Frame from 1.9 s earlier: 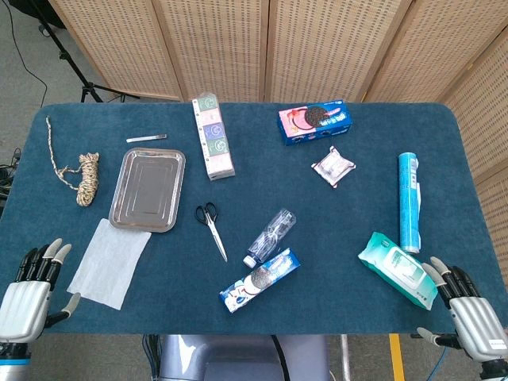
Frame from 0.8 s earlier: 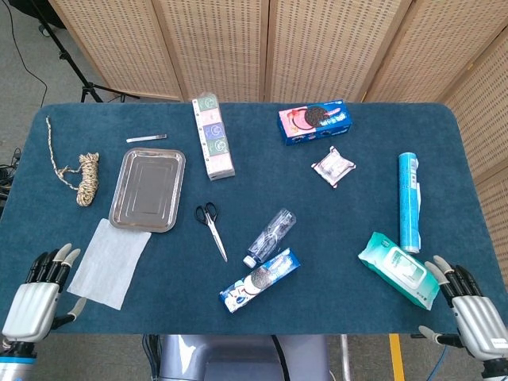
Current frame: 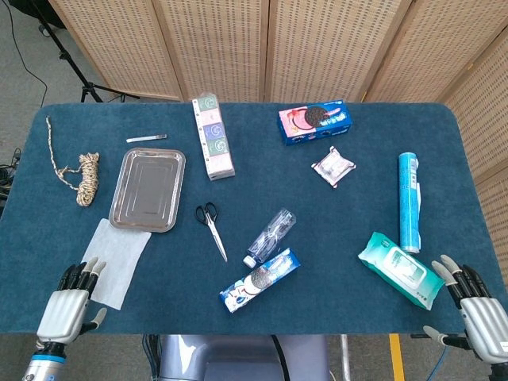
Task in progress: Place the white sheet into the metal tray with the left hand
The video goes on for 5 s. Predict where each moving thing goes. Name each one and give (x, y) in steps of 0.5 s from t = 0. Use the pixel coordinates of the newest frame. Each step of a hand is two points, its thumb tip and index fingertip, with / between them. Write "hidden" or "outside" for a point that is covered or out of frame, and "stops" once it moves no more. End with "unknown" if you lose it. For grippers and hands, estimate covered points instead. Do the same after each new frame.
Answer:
white sheet: (110, 263) (110, 263) (110, 263) (110, 263) (110, 263) (111, 262) (111, 261) (112, 262) (116, 260) (113, 244) (109, 226)
left robot hand: (104, 310)/(104, 263) (117, 314)/(120, 270) (120, 318)/(125, 275) (117, 315)/(121, 273) (116, 311)/(117, 277) (118, 306)/(119, 280) (118, 304)/(119, 287) (117, 301)/(118, 294) (114, 295)/(115, 292) (97, 269)/(98, 266) (80, 229)/(82, 226)

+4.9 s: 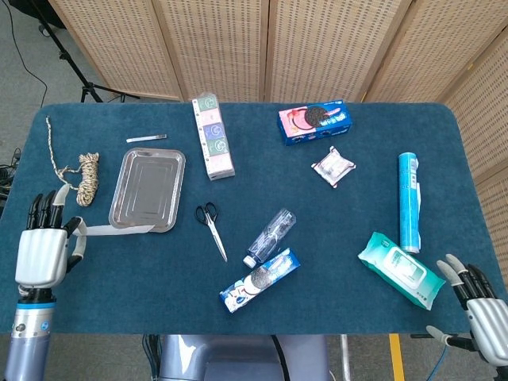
white sheet: (111, 230) (101, 208) (103, 204) (111, 200) (126, 197) (138, 192) (143, 185) (146, 182) (148, 183) (149, 189) (149, 189)
left robot hand: (83, 234)/(84, 232) (69, 206)/(71, 204) (80, 212)/(81, 209) (91, 217)/(92, 214) (105, 219)/(106, 216) (121, 216)/(122, 213) (130, 211)/(130, 208) (139, 209)/(138, 206) (149, 213)/(144, 202) (165, 210)/(152, 187) (168, 211)/(153, 182)
right robot hand: (428, 328)/(438, 262) (428, 327)/(438, 261) (427, 328)/(437, 262) (426, 328)/(436, 262) (424, 328)/(433, 263) stops

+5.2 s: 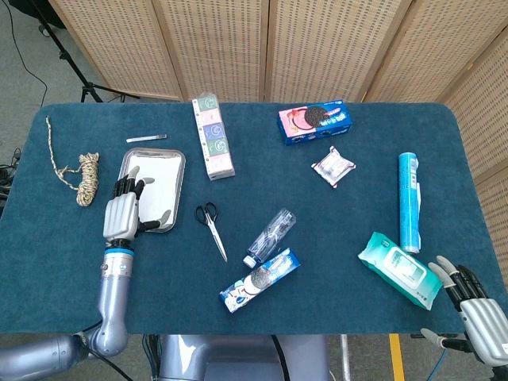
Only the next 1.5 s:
left robot hand: (169, 211)/(153, 180) (157, 224)/(149, 194) (160, 229)/(153, 201) (149, 224)/(141, 194)

